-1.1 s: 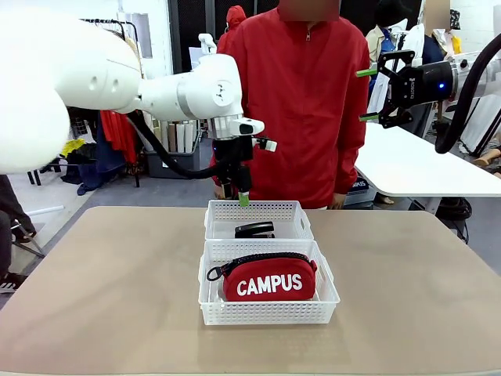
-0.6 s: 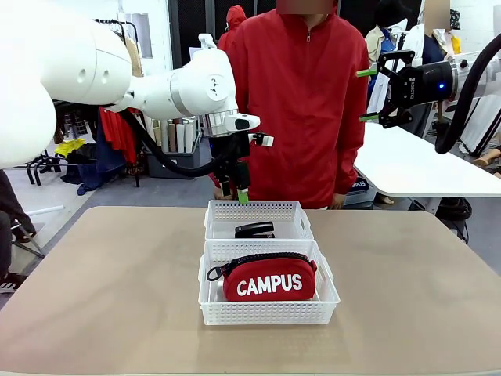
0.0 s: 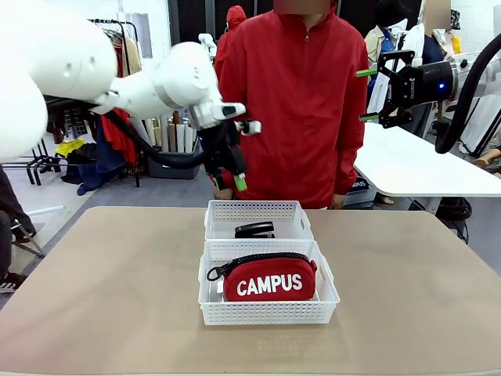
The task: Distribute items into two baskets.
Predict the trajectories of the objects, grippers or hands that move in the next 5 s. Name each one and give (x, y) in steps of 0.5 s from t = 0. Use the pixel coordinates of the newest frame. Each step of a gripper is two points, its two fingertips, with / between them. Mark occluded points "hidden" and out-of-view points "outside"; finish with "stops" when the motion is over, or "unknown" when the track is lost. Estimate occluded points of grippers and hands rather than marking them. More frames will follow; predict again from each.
robot's left gripper: (242, 190)/(225, 189) (207, 134)/(189, 152) (185, 94)/(177, 125) (186, 95)/(179, 125) (186, 79)/(181, 117) (172, 63)/(170, 103) (166, 61)/(166, 101) stops

